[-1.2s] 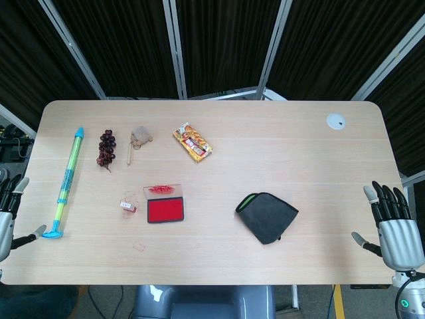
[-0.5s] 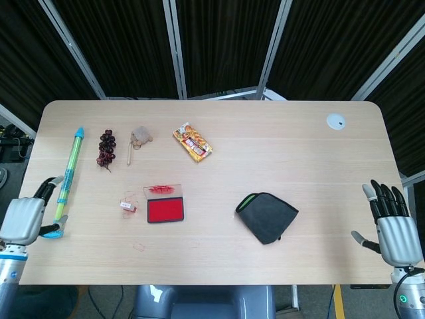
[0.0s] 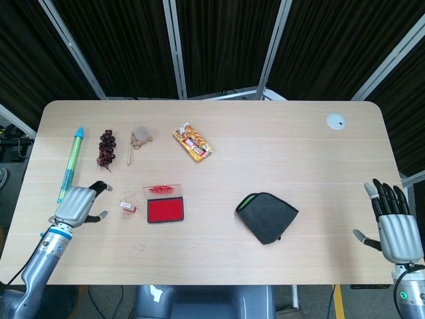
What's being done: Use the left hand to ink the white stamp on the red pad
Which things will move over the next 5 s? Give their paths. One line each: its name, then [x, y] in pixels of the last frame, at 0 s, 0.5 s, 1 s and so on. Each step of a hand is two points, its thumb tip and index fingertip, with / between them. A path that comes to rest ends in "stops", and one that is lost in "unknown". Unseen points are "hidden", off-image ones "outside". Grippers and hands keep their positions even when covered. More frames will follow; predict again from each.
small white stamp: [128, 207] [129, 207] [129, 207] [129, 207] [129, 207] [129, 206] [148, 204] [155, 205] [159, 208] [160, 209] [147, 203]
left robot hand: [107, 212]/[112, 189] [118, 213]/[123, 199] [125, 210]/[129, 198] [126, 211]/[131, 201] [126, 211]/[129, 202] [129, 209]/[129, 202] [148, 207]/[148, 199] [156, 208]/[156, 201] [161, 211]/[161, 203] [162, 212]/[162, 204] [148, 206]/[147, 198]
right robot hand: [354, 231]/[366, 183] [354, 231]/[365, 184] [355, 230]/[366, 183] [356, 229]/[367, 183] [357, 229]/[369, 182] [358, 229]/[370, 182] [363, 227]/[376, 180] [365, 226]/[379, 180] stops

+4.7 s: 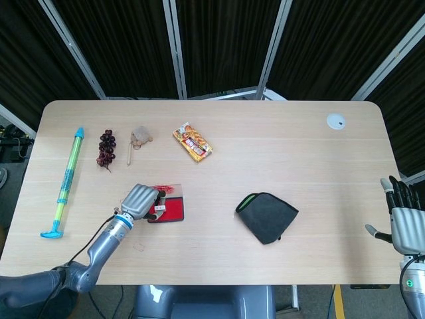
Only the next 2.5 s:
small white stamp: [160, 209] [138, 199] [135, 204] [133, 207] [132, 209] [131, 211]
left robot hand: [162, 212]/[161, 204] [139, 203]/[138, 195] [135, 207]/[134, 199] [132, 209]/[133, 201] [128, 211]/[132, 199] [114, 211]/[118, 189]

